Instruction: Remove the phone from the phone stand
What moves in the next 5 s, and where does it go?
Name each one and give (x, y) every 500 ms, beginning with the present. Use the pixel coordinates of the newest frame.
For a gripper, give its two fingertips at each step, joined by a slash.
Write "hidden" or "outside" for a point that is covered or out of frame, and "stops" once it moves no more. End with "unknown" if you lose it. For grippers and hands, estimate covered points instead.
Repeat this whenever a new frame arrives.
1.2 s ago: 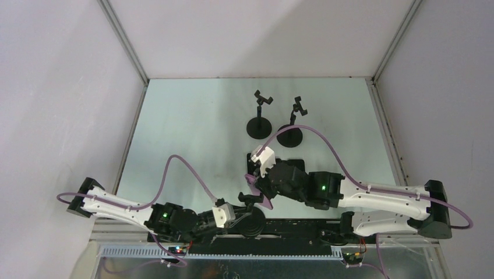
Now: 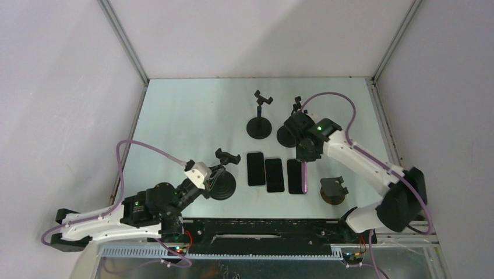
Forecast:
phone in purple case: (305, 176) (313, 176) (316, 175) (317, 179) stops
phone stand with round wooden base: (333, 190) (333, 190) (333, 190) (334, 190) (335, 190) (335, 190) (335, 190) (335, 190) (337, 190) (341, 190) (343, 190)
robot's right gripper: (304, 160)/(305, 160) (315, 163)/(316, 162) (316, 161)/(317, 161) (316, 168)/(317, 168) (316, 169)/(321, 168) (309, 169)/(320, 167) (301, 163)/(316, 162) (299, 169)/(315, 172) (294, 179)/(308, 183) (309, 182)/(323, 187) (301, 184)/(308, 185)

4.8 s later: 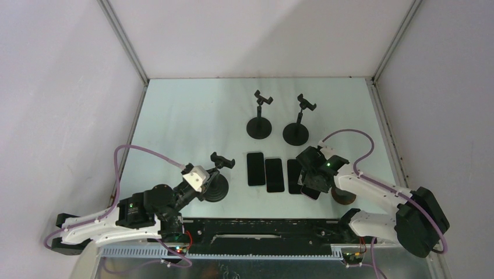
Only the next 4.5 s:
black clamp phone stand: (216, 179) (216, 179) (216, 179) (217, 180) (214, 164) (212, 143) (216, 139) (220, 136) stops
robot's left gripper: (217, 170)/(217, 170) (217, 170)/(217, 170) (217, 170)/(217, 170) (217, 170)/(217, 170) (212, 156)/(212, 156) (212, 120)/(212, 120) (215, 112)/(220, 113) (186, 113)/(209, 112) (176, 143)/(199, 141) (170, 154)/(193, 151)
robot's right gripper: (303, 183)/(317, 187) (294, 183)/(299, 184) (297, 182)/(303, 183) (308, 187)/(313, 188) (278, 182)/(285, 181) (269, 196)/(277, 192) (271, 196)/(279, 192) (270, 192)/(281, 188) (274, 179)/(295, 176) (301, 160)/(320, 159)

